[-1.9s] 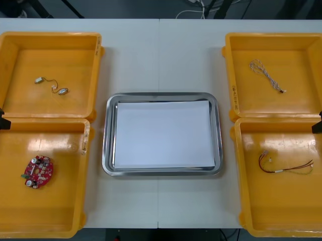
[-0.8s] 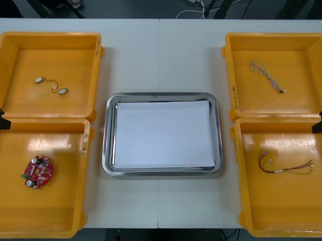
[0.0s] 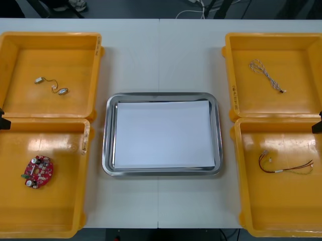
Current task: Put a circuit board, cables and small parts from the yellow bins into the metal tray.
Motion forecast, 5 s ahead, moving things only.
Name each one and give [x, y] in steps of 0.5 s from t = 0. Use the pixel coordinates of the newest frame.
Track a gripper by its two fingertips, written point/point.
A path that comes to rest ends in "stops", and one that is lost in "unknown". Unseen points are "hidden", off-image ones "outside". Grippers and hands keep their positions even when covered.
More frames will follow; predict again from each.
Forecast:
robot's left gripper: [10, 126]/outside [10, 126]/outside [10, 126]/outside [10, 126]/outside [10, 126]/outside [10, 126]/outside [10, 126]/outside [10, 126]/outside [10, 126]/outside [10, 126]/outside [14, 132]/outside
robot's right gripper: [312, 131]/outside [312, 131]/outside [312, 131]/outside [312, 131]/outside [312, 131]/outside [312, 131]/outside [312, 131]/outside [312, 131]/outside [312, 131]/outside [312, 131]/outside [315, 123]/outside

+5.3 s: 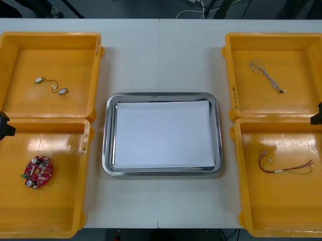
red circuit board: [38, 172] [38, 172] [38, 172] [38, 172] [38, 172] [38, 172] [38, 172] [38, 172] [38, 172] [38, 173] [37, 179]
robot's left gripper: [15, 132]/outside [13, 132]/outside [10, 130]/outside outside [9, 148]/outside [16, 162]/[0, 176] [20, 163]/[5, 177] [28, 164]/[14, 177] [30, 171]/[15, 184] [33, 170]/[20, 183] [27, 176]/[26, 177]
robot's right gripper: [311, 122]/outside [307, 137]/outside [298, 152]/[317, 158] [289, 156]/[307, 165] [285, 159]/[298, 174] [276, 161]/[284, 177] [275, 166]/[283, 182] [272, 166]/[278, 182] [272, 170]/[272, 172] [270, 172]/[270, 172] [270, 173]/[271, 173]

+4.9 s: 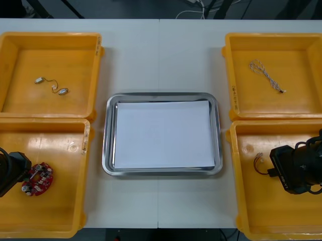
red circuit board: [37, 179] [37, 180] [29, 180] [35, 162] [44, 141] [57, 130] [76, 134] [95, 139] [113, 144] [123, 144] [128, 147]
red, black and yellow wire harness: [279, 167] [289, 157] [301, 145] [309, 138] [316, 133] [315, 126] [303, 115] [291, 104] [273, 112] [257, 119] [252, 123]
robot's left gripper: [27, 175]/[26, 177] [27, 176]/[26, 177] [20, 179]/[18, 181] [3, 154]/[1, 156] [25, 127]/[22, 129] [55, 115]/[52, 116] [77, 117]/[74, 117] [91, 123]/[89, 123] [110, 128]/[108, 128] [121, 127]/[119, 127] [125, 132]/[123, 131]
robot's right gripper: [268, 173]/[268, 173] [285, 166]/[285, 167] [300, 149]/[300, 150] [312, 142]/[313, 142] outside outside [312, 113]/[313, 113] [297, 112]/[299, 112] [280, 117]/[281, 117] [263, 126]/[264, 125] [260, 129]/[261, 128]

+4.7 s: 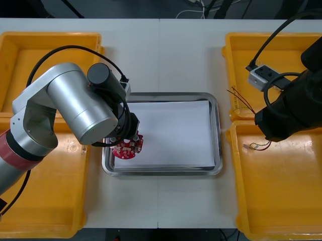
red circuit board: [127, 144] [128, 149] [130, 153] [130, 153] [131, 154] stops
red, black and yellow wire harness: [254, 122] [251, 124] [249, 126] [249, 125] [250, 124] [249, 124] [248, 124] [236, 125] [212, 125] [197, 128] [188, 138]
robot's left gripper: [124, 127]/[122, 127] [127, 134]/[125, 134] [128, 136]/[126, 136] [128, 139]/[126, 138] [129, 138]/[127, 138] [136, 139]/[121, 136] [135, 140]/[120, 138] [121, 134]/[105, 133] [102, 117]/[84, 118] [79, 100]/[61, 100] [58, 85]/[40, 84]
robot's right gripper: [261, 127]/[262, 127] [257, 130]/[258, 130] [257, 131]/[258, 130] [257, 130]/[258, 129] [257, 129]/[258, 128] [256, 129]/[257, 128] [256, 129]/[257, 128] [245, 130]/[246, 130] [217, 128]/[218, 127] [205, 128]/[206, 127] [200, 133]/[200, 132]

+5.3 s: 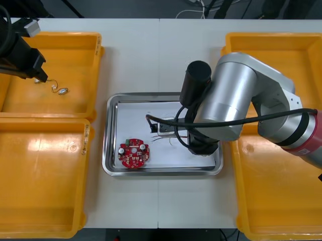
red, black and yellow wire harness: [184, 143] [181, 149] [177, 151] [176, 150] [178, 148] stops
robot's left gripper: [46, 80]/[28, 78] [32, 75]/[16, 72] [31, 71]/[15, 68] [30, 74]/[14, 72] [32, 75]/[17, 73] [43, 79]/[28, 78] [46, 82]/[32, 80] [49, 82]/[34, 80] [46, 81]/[37, 80] [43, 81]/[40, 80] [43, 84]/[40, 83]
robot's right gripper: [195, 138]/[195, 136] [191, 145]/[191, 144] [187, 149]/[187, 148] [186, 151]/[186, 147] [187, 156]/[187, 140] [185, 155]/[186, 139] [190, 150]/[192, 134] [206, 132]/[211, 117] [218, 102]/[227, 90] [245, 82]/[260, 75] [263, 76]/[280, 74]

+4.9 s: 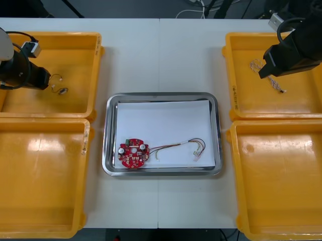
small silver motor with wire: [47, 80] [45, 74] [42, 68] [48, 62] [74, 66] [103, 79] [124, 95] [132, 105] [134, 112] stops
robot's left gripper: [44, 85]/[41, 85] [38, 80]/[35, 80] [36, 70]/[32, 69] [38, 66]/[34, 65] [68, 71]/[63, 71] [99, 87]/[95, 87] [120, 103]/[116, 103] [127, 111]/[124, 112] [130, 118]/[126, 118] [129, 118]/[125, 118] [135, 116]/[120, 117]
robot's right gripper: [260, 76]/[277, 73] [277, 73]/[294, 73] [282, 69]/[299, 71] [282, 72]/[297, 71] [282, 70]/[295, 67] [275, 69]/[288, 65] [269, 74]/[282, 70] [265, 80]/[278, 76] [263, 79]/[274, 76] [268, 77]/[269, 77] [271, 70]/[271, 70]

